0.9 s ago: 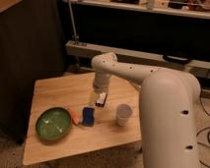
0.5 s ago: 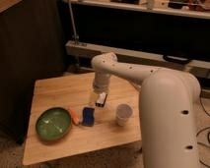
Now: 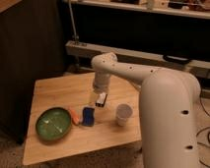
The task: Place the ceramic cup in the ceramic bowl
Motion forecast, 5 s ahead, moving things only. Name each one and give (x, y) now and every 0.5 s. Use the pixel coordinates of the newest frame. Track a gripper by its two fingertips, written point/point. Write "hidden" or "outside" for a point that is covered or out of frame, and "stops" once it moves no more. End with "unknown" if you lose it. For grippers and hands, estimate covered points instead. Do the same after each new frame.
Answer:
robot's right gripper: (91, 105)/(103, 93) (91, 105)/(103, 93) (91, 105)/(103, 93) (91, 105)/(103, 93) (95, 99)/(109, 87) (111, 93)/(129, 83) (120, 105)/(141, 96) (120, 106)/(141, 96) (123, 109)/(143, 102) (127, 112)/(146, 106) (127, 113)/(141, 110)

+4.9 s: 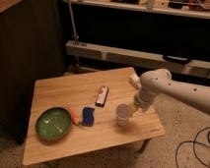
white cup: (124, 115) (123, 115) (116, 112) (108, 109) (100, 106) (80, 106) (65, 109) (56, 117) (53, 119) (50, 120) (48, 120)
robot's right gripper: (128, 113)/(142, 110) (124, 116)/(137, 113) (121, 119)/(124, 118) (121, 113)/(122, 112) (102, 103)/(103, 103) (82, 103)/(83, 102) (68, 106)/(69, 105) (61, 112)/(62, 111) (54, 120)/(58, 114) (45, 123)/(58, 108) (46, 121)/(60, 106)

